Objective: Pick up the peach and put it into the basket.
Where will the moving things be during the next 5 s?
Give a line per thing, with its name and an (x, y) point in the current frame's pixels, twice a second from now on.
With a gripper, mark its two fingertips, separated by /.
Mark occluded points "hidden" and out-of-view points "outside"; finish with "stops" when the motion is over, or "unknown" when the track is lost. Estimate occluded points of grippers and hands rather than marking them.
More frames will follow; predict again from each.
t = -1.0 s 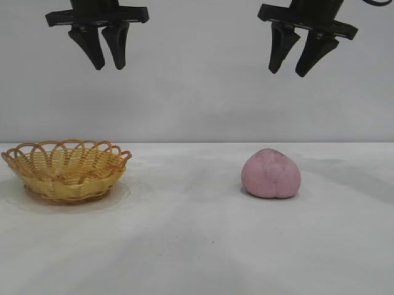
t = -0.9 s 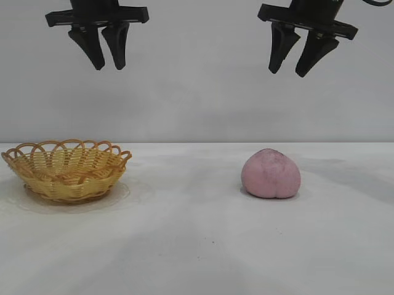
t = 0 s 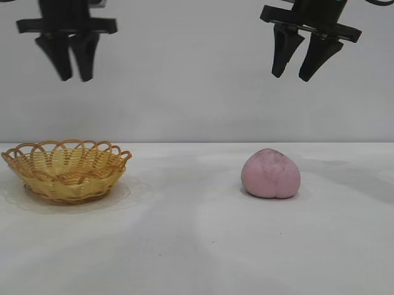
yellow wicker basket: (67, 171) (94, 169) (122, 166) (149, 163) (148, 171) (158, 181) (156, 186) stops
left gripper: (67, 79)/(87, 80) (69, 104)/(87, 103) (71, 129)/(86, 125) (74, 154)/(86, 148) (68, 167)/(80, 161) (76, 180)/(91, 171) (41, 183)/(76, 167) (4, 129)/(18, 122) outside outside outside
right gripper: (276, 76)/(304, 80) (276, 76)/(304, 80) (275, 77)/(303, 81) (275, 77)/(303, 81) (272, 76)/(297, 80) (272, 76)/(297, 81) (272, 76)/(297, 81) (272, 76)/(297, 81) (271, 77)/(296, 81) (257, 88)/(282, 93) (250, 94)/(274, 100)

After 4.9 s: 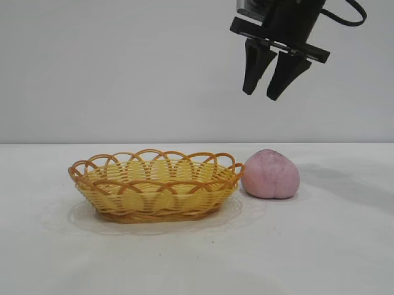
pink peach: (271, 174) (271, 174) (271, 174) (267, 139) (224, 102) (165, 144) (157, 174) stops
right gripper: (247, 93)/(272, 99) (261, 100)/(286, 108) (272, 152)/(299, 161) (266, 122)/(283, 126) (224, 83)/(235, 85) (166, 117)/(180, 121) (171, 102)/(202, 112) (305, 88)/(333, 97) outside outside outside

